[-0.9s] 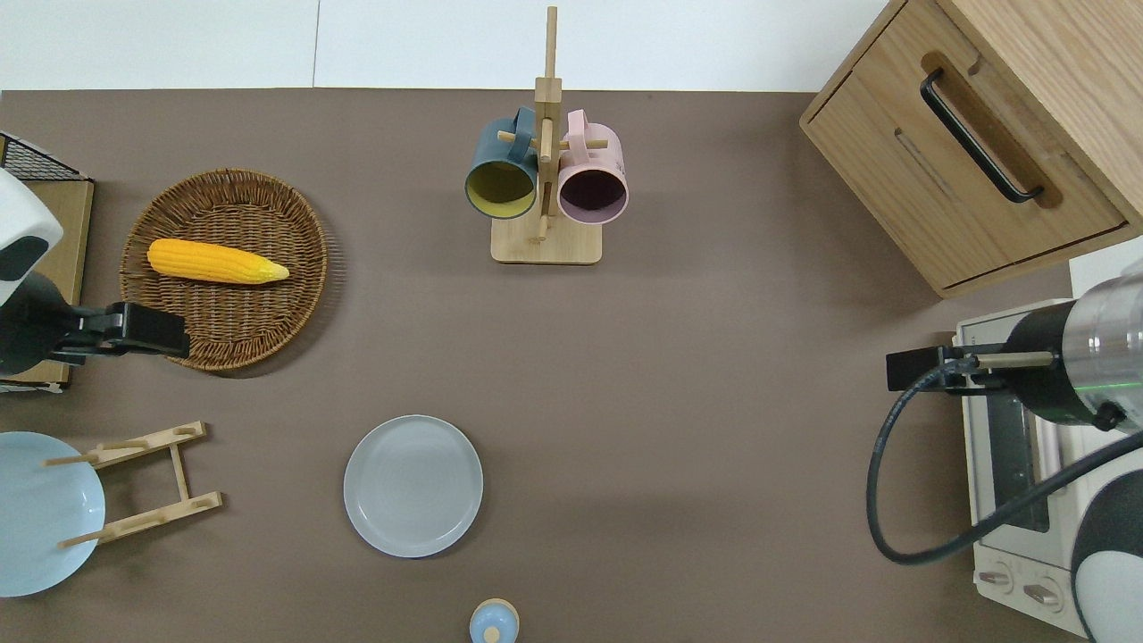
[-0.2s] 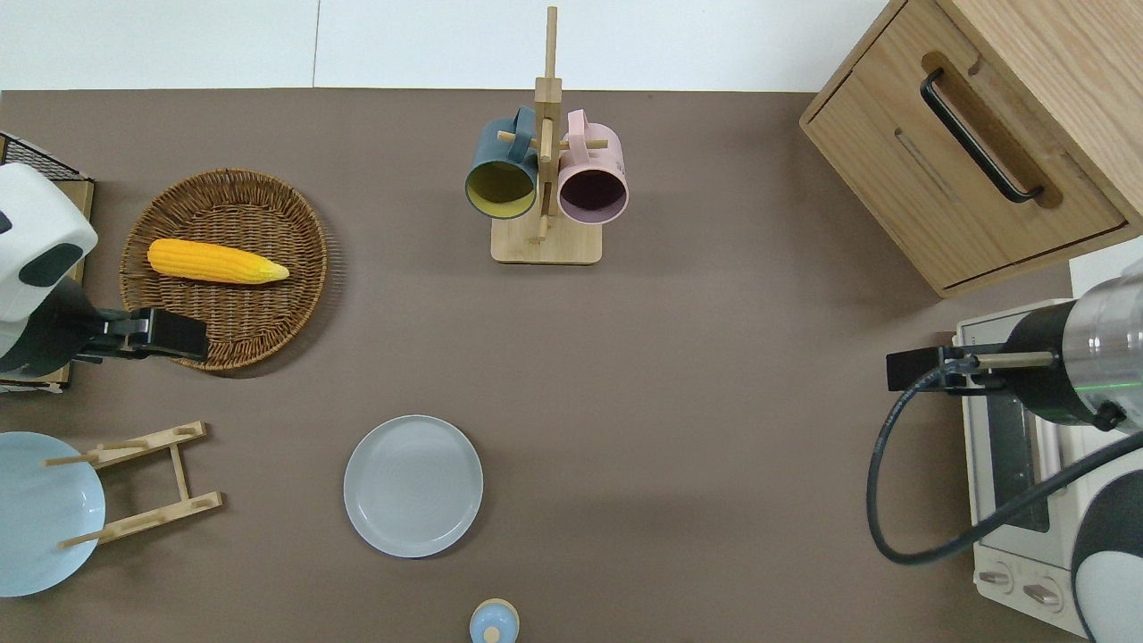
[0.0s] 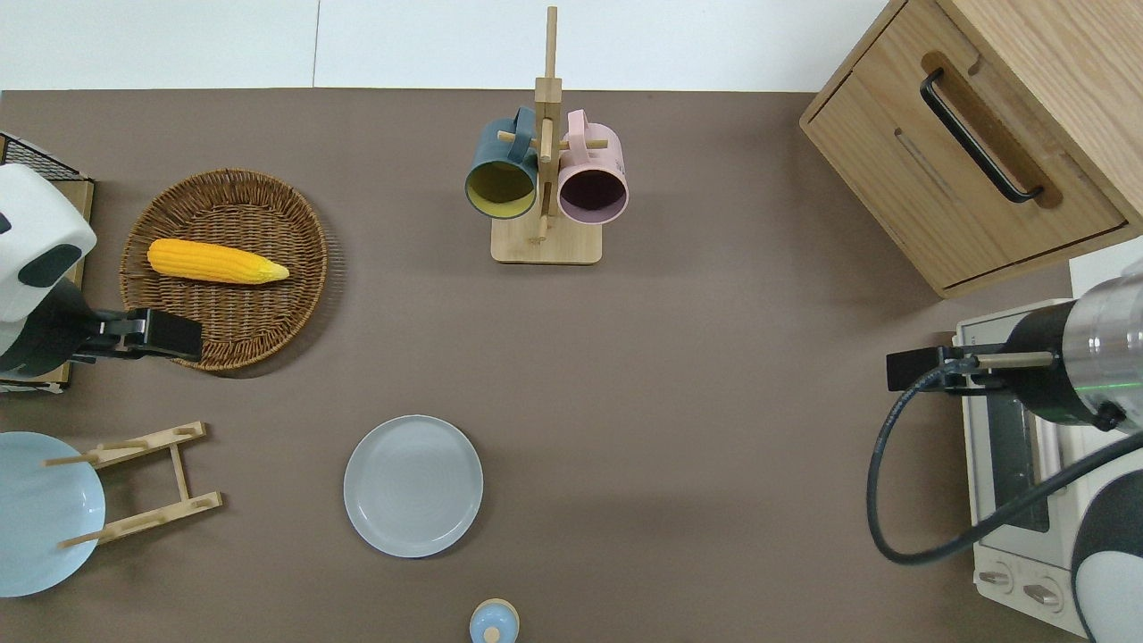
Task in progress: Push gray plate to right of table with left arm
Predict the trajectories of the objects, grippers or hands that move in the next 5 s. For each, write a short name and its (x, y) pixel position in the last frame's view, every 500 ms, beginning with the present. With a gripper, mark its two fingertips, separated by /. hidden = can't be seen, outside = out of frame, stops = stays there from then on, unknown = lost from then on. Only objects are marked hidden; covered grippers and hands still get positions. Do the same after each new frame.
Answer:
gray plate: (413, 486) (413, 486) (413, 486) (413, 486) (413, 486) (413, 486) (413, 486) (413, 486) (413, 486) (428, 479) (476, 484)
robot's left gripper: (195, 351)/(97, 354) (230, 371)/(140, 375) (292, 415)/(218, 420) (321, 476)/(257, 483) (339, 502)/(278, 508) (353, 505)/(293, 515) (369, 499)/(312, 510) (366, 498)/(331, 505) (360, 498)/(344, 502) (368, 501)/(366, 502) (420, 512)/(418, 513)

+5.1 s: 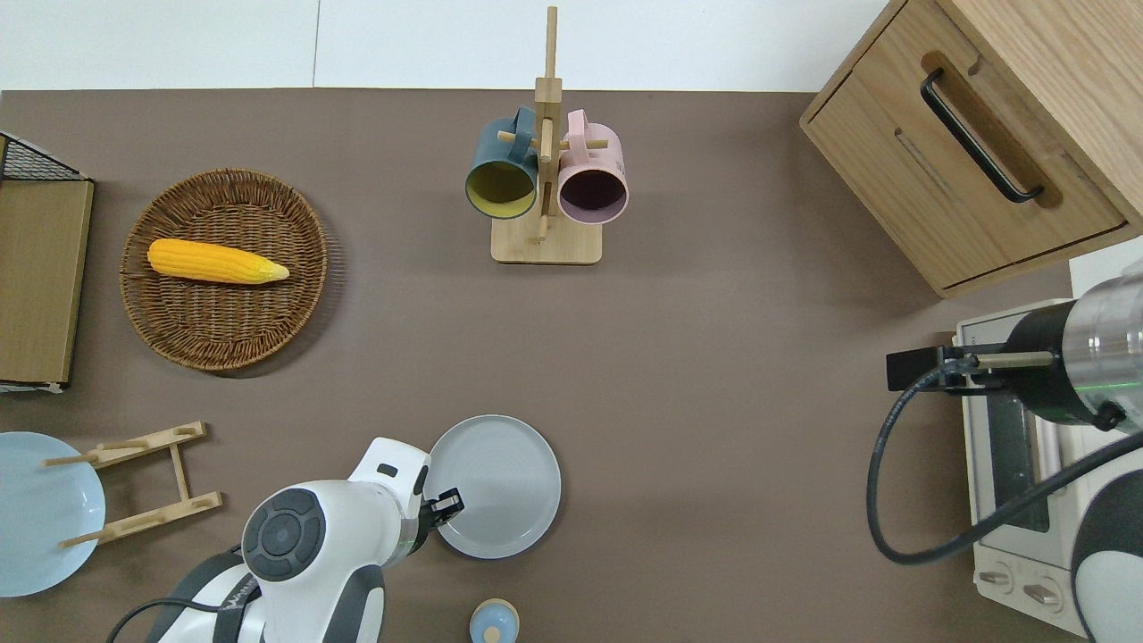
gray plate: (491, 486) (537, 485) (589, 476) (626, 474) (650, 468) (659, 466) stops
robot's left gripper: (439, 517)/(436, 518) (483, 517)/(480, 518) (538, 511)/(536, 512) (577, 508)/(575, 509) (605, 502)/(602, 503) (614, 496)/(604, 503) (631, 475)/(583, 506) (608, 471)/(554, 507) (495, 427)/(428, 457) (355, 393)/(281, 406) (252, 378)/(168, 381)

